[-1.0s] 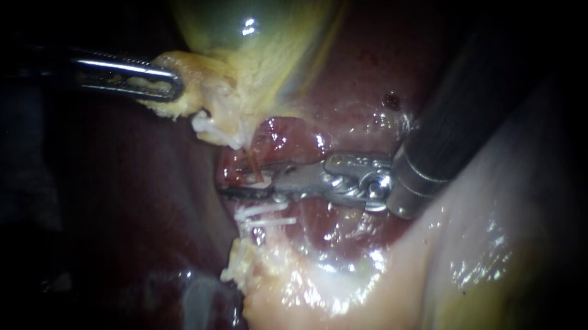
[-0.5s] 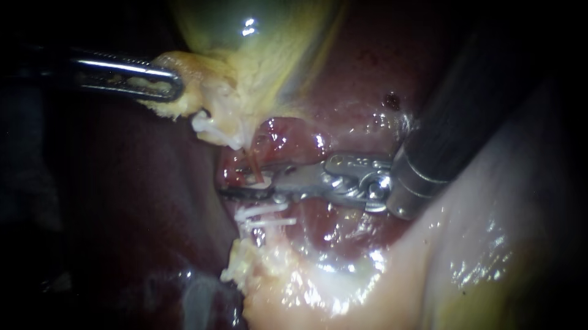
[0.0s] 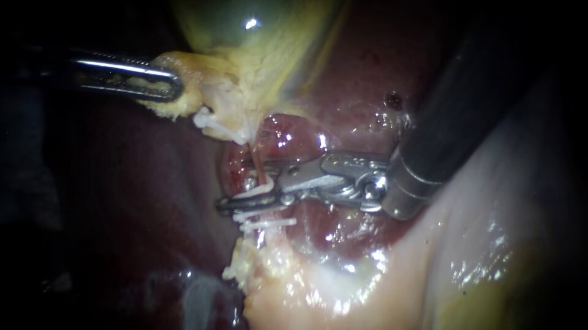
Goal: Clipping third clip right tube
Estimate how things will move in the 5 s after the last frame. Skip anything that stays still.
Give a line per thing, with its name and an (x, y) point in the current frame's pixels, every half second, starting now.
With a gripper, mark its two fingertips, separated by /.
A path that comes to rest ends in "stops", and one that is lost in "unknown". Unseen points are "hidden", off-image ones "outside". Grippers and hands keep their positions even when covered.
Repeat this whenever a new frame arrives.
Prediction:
white surgical clip: (254, 184) (261, 184) (277, 187) (279, 187) (281, 186) (277, 183) (266, 176) (265, 165) (263, 162) (263, 162) (259, 159)
thin reddish tube: (263, 184) (271, 184) (281, 186) (280, 186) (279, 187) (275, 187) (268, 188) stops
right gripper: (242, 166)/(218, 205) (248, 166)/(225, 206) (258, 171)/(240, 212) (258, 170)/(243, 213) (257, 169)/(247, 214) (250, 167)/(244, 212) (232, 161)/(231, 206) (228, 151)/(229, 194) (223, 151)/(224, 195) (221, 151)/(223, 195) (218, 158)/(218, 176)

